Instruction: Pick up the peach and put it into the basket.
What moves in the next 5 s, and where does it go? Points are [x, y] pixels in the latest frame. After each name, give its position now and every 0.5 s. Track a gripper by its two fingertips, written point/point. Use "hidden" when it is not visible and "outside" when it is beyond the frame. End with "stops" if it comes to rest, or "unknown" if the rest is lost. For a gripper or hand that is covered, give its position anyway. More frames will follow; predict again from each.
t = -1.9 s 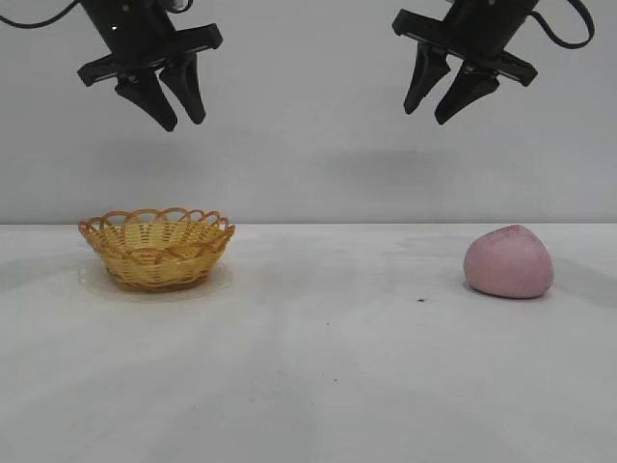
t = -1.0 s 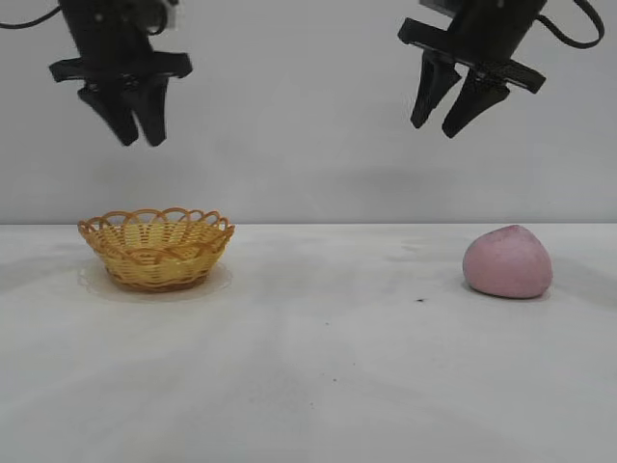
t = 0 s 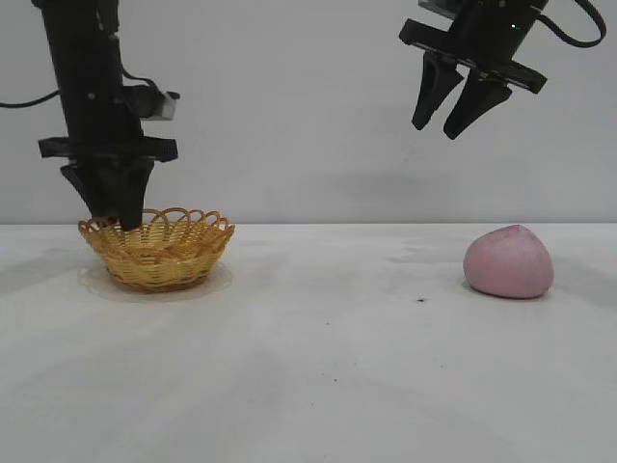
yellow wicker basket: [156, 249] [218, 248] [278, 248] [312, 249] [313, 259] stops
robot's left gripper: [117, 231]/[132, 233] [135, 242]/[135, 242] [212, 252]/[212, 252] [219, 268]/[219, 268] [195, 258]/[227, 244] [74, 136]/[105, 141] outside outside outside stops
robot's right gripper: [419, 133]/[441, 141] [421, 134]/[444, 142] [434, 119]/[457, 126] [436, 120]/[459, 127] [437, 121]/[460, 128] [450, 129]/[474, 136] [449, 128]/[473, 136] [447, 127]/[471, 135] [441, 124]/[464, 132] stops

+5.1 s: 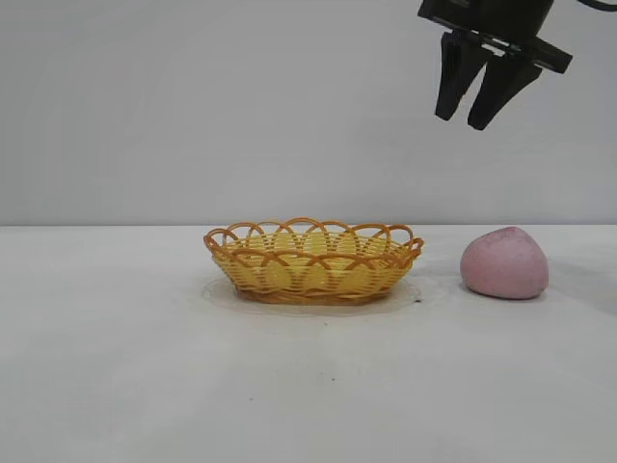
pink peach: [507, 263] [507, 263] [505, 266] [507, 250] [413, 237] [315, 224] [306, 247] stops
robot's right gripper: [444, 124]/[468, 131] [465, 135]/[491, 142] [498, 239]/[528, 245] [515, 244]/[515, 244] [378, 150]/[378, 150] [316, 212]/[316, 212] [304, 200]/[328, 204] [481, 145]/[509, 147] outside outside outside

